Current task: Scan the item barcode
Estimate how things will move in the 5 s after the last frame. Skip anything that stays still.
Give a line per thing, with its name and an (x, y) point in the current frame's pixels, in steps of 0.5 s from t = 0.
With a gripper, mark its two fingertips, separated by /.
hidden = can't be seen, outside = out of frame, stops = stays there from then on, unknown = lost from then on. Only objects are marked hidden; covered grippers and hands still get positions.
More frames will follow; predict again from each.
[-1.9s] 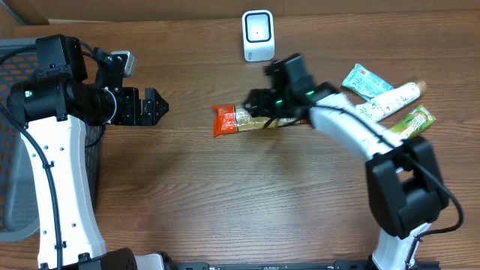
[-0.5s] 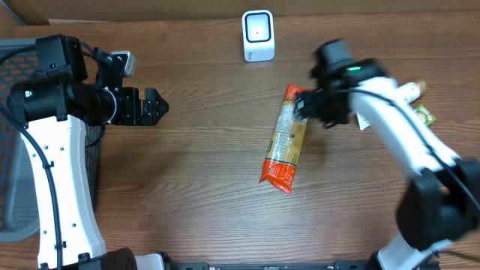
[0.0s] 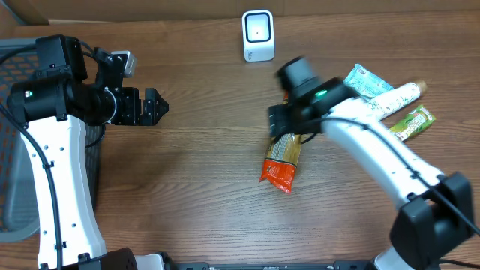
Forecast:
orange spaghetti packet: (288, 138) (288, 138) (286, 137) (283, 135) (281, 135) (261, 133) (253, 119) (253, 109) (253, 111) (234, 129) (239, 141)
right gripper: (275, 140)/(294, 129) (274, 143)/(299, 143) (280, 146)/(296, 150) (276, 152)/(291, 152) (274, 149)/(290, 145) (260, 149)/(276, 139) (257, 136)/(271, 125) (262, 129)/(273, 115) (269, 133)/(276, 115) (244, 143)/(253, 130) (243, 144)/(253, 133)

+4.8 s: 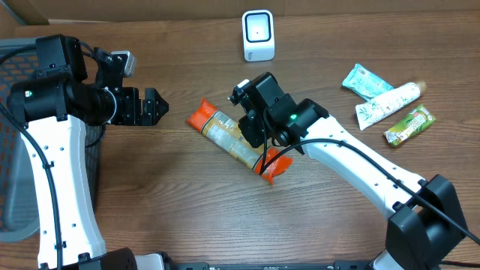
orange spaghetti packet: (239, 141) (239, 141) (239, 141) (242, 134) (245, 131) (245, 116) (244, 97) (243, 120) (242, 137) (242, 135) (242, 133)
right gripper: (246, 144)/(255, 133) (237, 145)/(249, 132) (229, 146)/(243, 131) (232, 140)/(244, 127) (235, 136)/(245, 125) (242, 120)/(252, 116) (253, 101)/(259, 105) (254, 118)/(261, 118) (253, 132)/(261, 127) (246, 135)/(255, 127) (238, 137)/(249, 126)

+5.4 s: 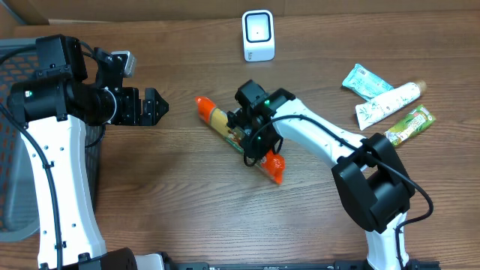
orange spaghetti packet: (241, 139) (269, 47) (272, 33) (273, 44) (267, 50) (265, 56) (264, 53) (274, 42) (284, 34) (282, 34) (284, 38)
right gripper: (235, 143)/(248, 133) (258, 57)/(264, 60) (260, 47)/(265, 51) (262, 60)/(268, 63) (258, 67)/(263, 70) (256, 73)/(262, 76) (255, 69)/(260, 72) (266, 57)/(271, 60) (278, 47)/(283, 51) (278, 43)/(283, 48) (277, 42)/(283, 46)

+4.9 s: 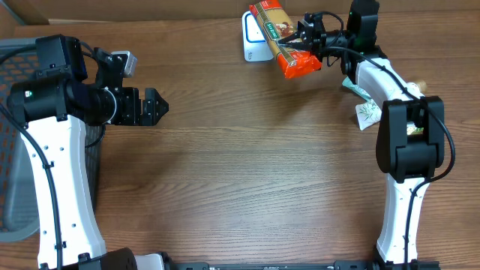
orange spaghetti packet: (284, 38) (284, 36) (279, 30) (270, 41) (261, 53) (261, 52) (263, 48) (264, 42) (264, 36) (268, 39) (313, 53)
right gripper: (277, 42)/(283, 46) (276, 41)/(282, 45) (271, 43)/(277, 46) (262, 55)/(268, 59) (253, 68)/(258, 71) (253, 68)/(258, 71) (254, 64)/(260, 67) (254, 59)/(259, 62) (253, 53)/(258, 56) (257, 52)/(263, 56) (297, 69)/(304, 74)

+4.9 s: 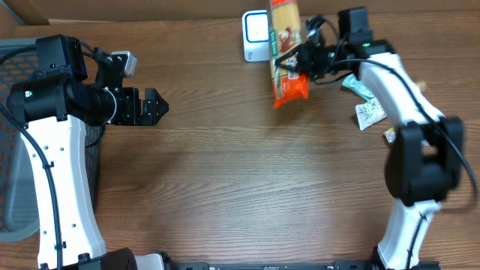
orange spaghetti packet: (287, 48) (417, 73) (416, 100) (386, 115) stops
teal wipes packet: (367, 83) (367, 83) (367, 83) (363, 80) (357, 75) stops
white tube with gold cap: (390, 103) (390, 103) (390, 103) (385, 98) (381, 92) stops
right gripper: (276, 62)/(281, 65) (383, 97)/(396, 107) (381, 116)/(391, 127) (375, 113)/(387, 130) (380, 77)/(399, 75) (426, 119)/(438, 124) (416, 103)/(462, 117) (378, 129)/(420, 132) (368, 141)/(410, 143) (363, 147)/(405, 150) (363, 147)/(405, 150)

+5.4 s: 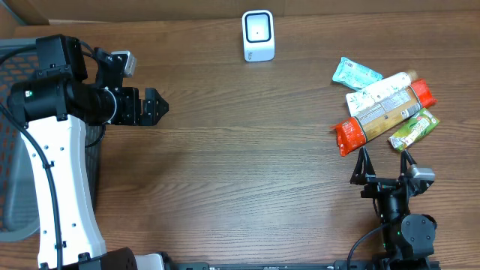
left gripper: (168, 106)/(168, 109) (168, 106)/(168, 109) (168, 106)/(168, 109) (161, 124)/(163, 127) (162, 155)/(169, 160) (168, 143)/(202, 164) (173, 141)/(216, 168) (175, 146)/(218, 172) (178, 150)/(220, 176) stops

